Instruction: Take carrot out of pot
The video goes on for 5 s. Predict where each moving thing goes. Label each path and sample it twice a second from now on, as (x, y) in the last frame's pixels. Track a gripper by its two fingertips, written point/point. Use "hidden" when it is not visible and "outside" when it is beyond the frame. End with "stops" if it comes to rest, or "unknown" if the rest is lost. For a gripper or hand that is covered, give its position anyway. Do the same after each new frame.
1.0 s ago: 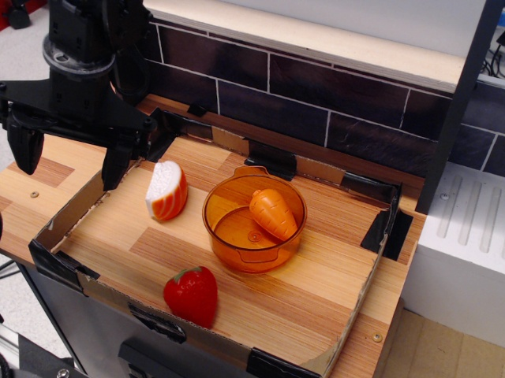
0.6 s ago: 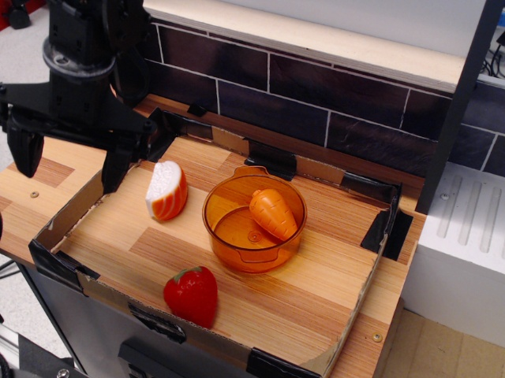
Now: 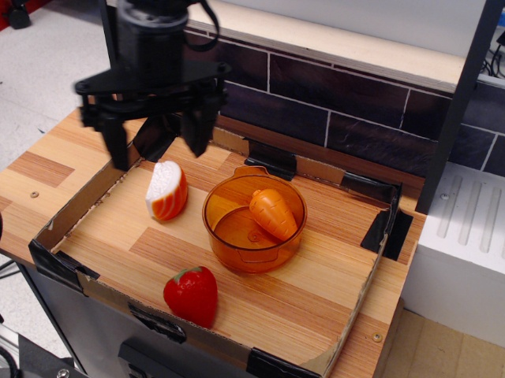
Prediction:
orange toy carrot: (273, 213) (273, 213) (273, 213) (269, 215) (266, 217) (264, 219) (264, 220) (262, 213) (261, 176) (283, 249) (305, 312)
black robot gripper: (122, 169)/(198, 155) (182, 189)/(248, 163) (232, 215)/(289, 181) (232, 230)/(286, 196) (231, 244)/(284, 211) (237, 249)/(285, 219) (245, 250)/(284, 225) (249, 239)/(281, 217) (249, 209)/(286, 181) (268, 280)/(313, 255) (284, 336)/(333, 325)

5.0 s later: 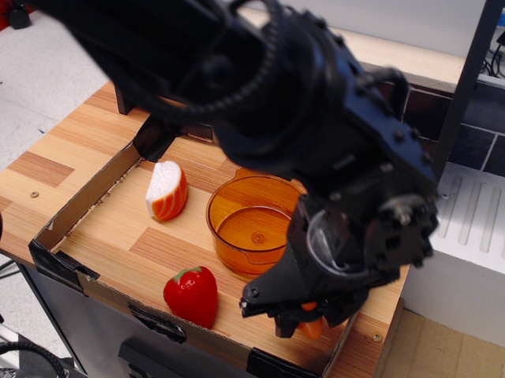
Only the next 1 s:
orange toy carrot: (305, 312) (297, 314) (271, 317)
black robot gripper: (284, 336)/(333, 325) (288, 344)/(348, 329) (281, 355)/(355, 335)

